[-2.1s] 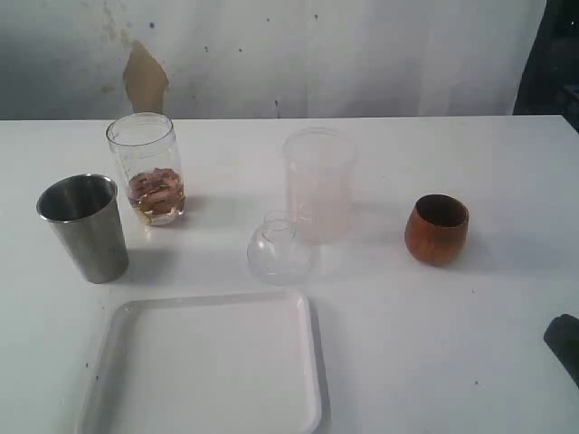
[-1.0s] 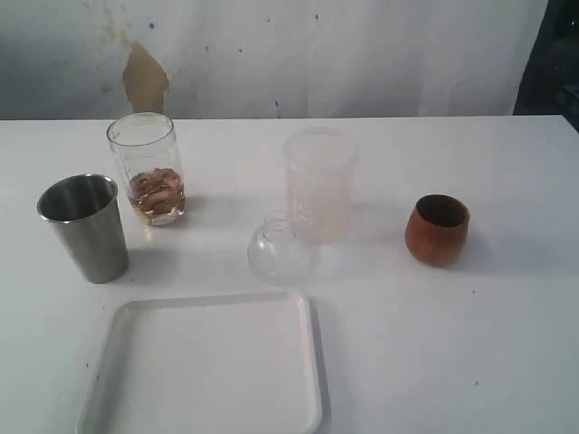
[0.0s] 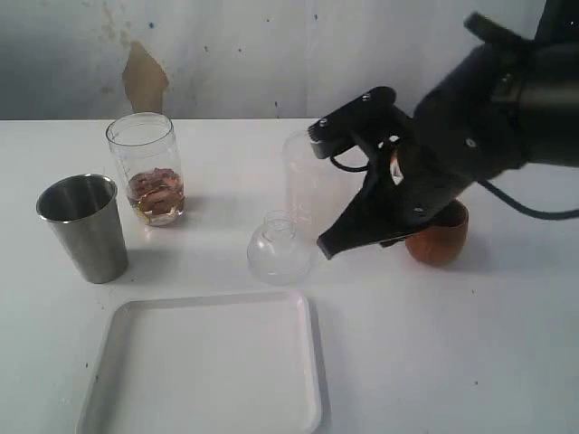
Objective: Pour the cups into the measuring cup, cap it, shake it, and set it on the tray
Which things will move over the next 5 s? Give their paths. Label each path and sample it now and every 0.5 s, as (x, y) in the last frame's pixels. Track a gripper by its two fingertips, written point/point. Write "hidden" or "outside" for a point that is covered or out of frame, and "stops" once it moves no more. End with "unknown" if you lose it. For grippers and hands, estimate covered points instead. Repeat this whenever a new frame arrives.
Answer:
clear domed lid: (280, 249) (280, 249) (280, 249) (273, 245) (267, 241) (259, 231) (250, 219) (204, 148) (152, 84) (134, 105) (134, 117)
robot's right gripper: (370, 231)/(386, 220) (275, 255)/(323, 230) (251, 237)/(299, 218) (251, 233)/(295, 215) (257, 250)/(295, 234) (243, 224)/(287, 206) (242, 210)/(272, 198) (191, 98)/(226, 87) (126, 53)/(161, 40) (104, 75)/(137, 61) (111, 88)/(142, 74)

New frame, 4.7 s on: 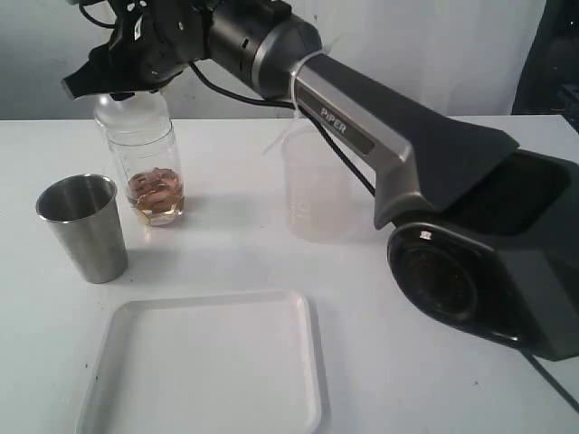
robot's left gripper: outside outside outside outside outside outside (63, 9)/(63, 9) (113, 56)/(113, 56) (125, 70)/(125, 70) (126, 67)/(126, 67) (147, 74)/(147, 74)
robot's right gripper: (108, 84)/(140, 70) (112, 95)/(143, 80) (109, 98)/(140, 83) (102, 121)/(158, 92) (102, 79)/(106, 77) (118, 96)/(118, 96) (223, 229)/(223, 229) (281, 265)/(281, 265) (279, 256)/(279, 256) stops

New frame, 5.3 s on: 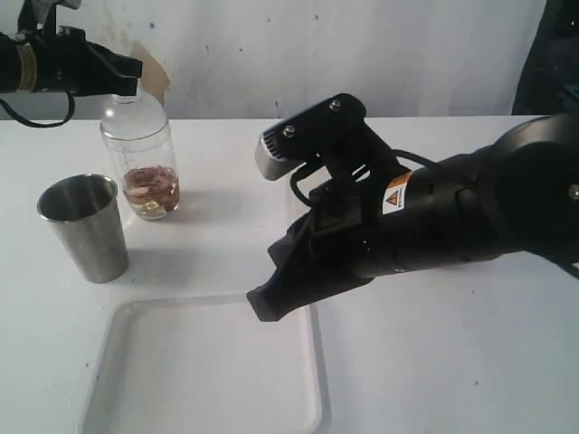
clear measuring shaker cup: (142, 169) (138, 173) (133, 176) (133, 176) (133, 176) (133, 176) (133, 175) (130, 134) (132, 124) (134, 132) (132, 134)
clear domed lid: (133, 109) (128, 112) (122, 116) (122, 116) (122, 116) (122, 116) (121, 115) (113, 68) (110, 40) (111, 33) (111, 33)
robot's left gripper: (136, 84)/(136, 84) (127, 75)/(127, 75) (83, 27)/(143, 48) (64, 97)/(115, 123) (90, 123)/(135, 148) (103, 130)/(146, 150) (113, 127)/(151, 143) (108, 75)/(147, 98) (116, 65)/(149, 82) (124, 65)/(149, 81) (126, 67)/(148, 83)
robot's right gripper: (279, 256)/(279, 256) (279, 256)/(279, 256) (279, 256)/(279, 256) (279, 256)/(279, 256) (279, 256)/(279, 256) (279, 256)/(279, 256) (279, 256)/(279, 256) (278, 236)/(278, 236) (251, 213)/(306, 178) (154, 193)/(217, 151) (123, 152)/(193, 118)

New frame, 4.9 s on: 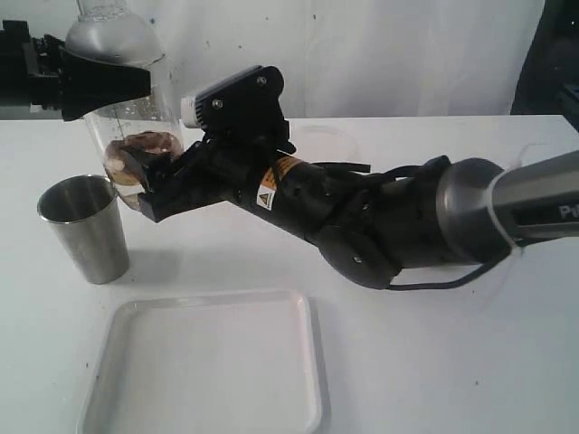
clear measuring shaker cup: (132, 134) (132, 135) (163, 123) (195, 112) (201, 121) (169, 162) (206, 140) (264, 118) (266, 109) (284, 97) (356, 94)
clear domed lid: (111, 33) (111, 33) (147, 22) (183, 11) (186, 17) (141, 48) (197, 28) (265, 8) (249, 5) (244, 9) (294, 32)
robot's left gripper: (126, 67)/(148, 83) (127, 67)/(148, 83) (127, 73)/(148, 91) (73, 39)/(114, 56) outside outside outside outside outside outside outside
robot's right gripper: (128, 157)/(197, 121) (90, 149)/(163, 117) (93, 155)/(161, 126) (119, 169)/(184, 139) (201, 132)/(271, 111) (150, 150)/(225, 114) (152, 178)/(225, 124) (202, 155)/(278, 125) (206, 128)/(285, 102) (243, 85)/(313, 43) (405, 94)/(464, 36)

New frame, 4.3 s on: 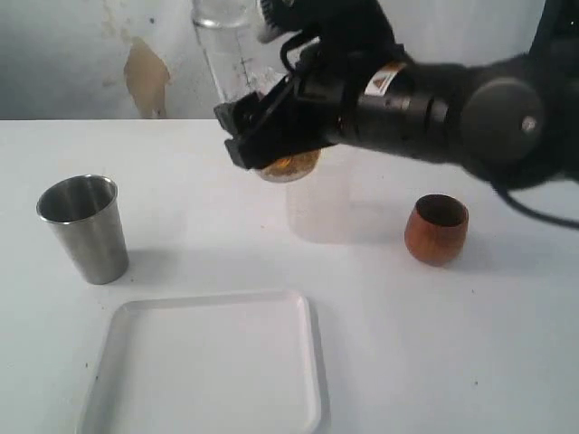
clear measuring shaker cup: (261, 98) (332, 95) (404, 93) (470, 90) hidden hidden hidden hidden hidden (407, 20) (402, 16)
clear domed lid: (228, 2) (277, 25) (327, 47) (373, 68) (376, 64) (379, 60) (381, 56) (375, 57) (369, 59) (363, 59) (358, 56)
robot's right gripper: (224, 115)/(297, 70) (352, 99)/(413, 50) (430, 105)/(470, 37) (441, 114)/(459, 42) (456, 112)/(453, 41) (456, 101)/(446, 32) (458, 74)/outside (459, 91)/(432, 13) (460, 77)/(425, 2) (456, 63)/outside (449, 57)/outside

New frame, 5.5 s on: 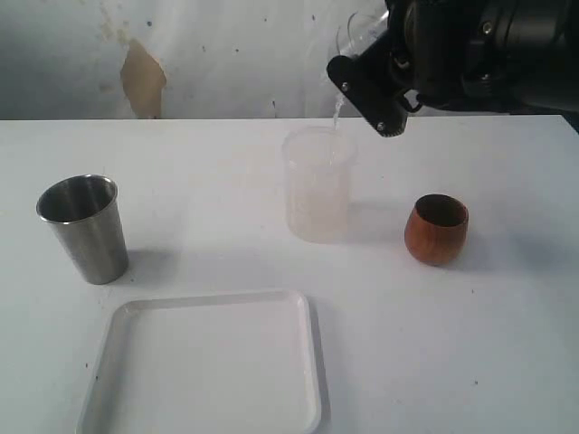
clear measuring shaker cup: (398, 14) (388, 16) (384, 23) (402, 48) (406, 77) (357, 142) (301, 218) (225, 251) (198, 257) (179, 261) (181, 278)
clear domed lid: (355, 54) (347, 56) (339, 53) (330, 29) (324, 10) (307, 52) (260, 132) (175, 182) (138, 189) (113, 194) (167, 203)
robot's left gripper: outside outside outside outside outside outside outside outside (16, 246)/(17, 246) (57, 246)/(57, 246) (133, 223)/(133, 223)
robot's right gripper: (449, 40)/outside (437, 37)/outside (428, 40)/outside (414, 68)/outside (355, 105)/(419, 32) (320, 127)/(389, 81) (262, 252)/(304, 198) (194, 292)/(226, 227) (175, 290)/(206, 223) (153, 315)/(183, 242) (152, 320)/(182, 245)

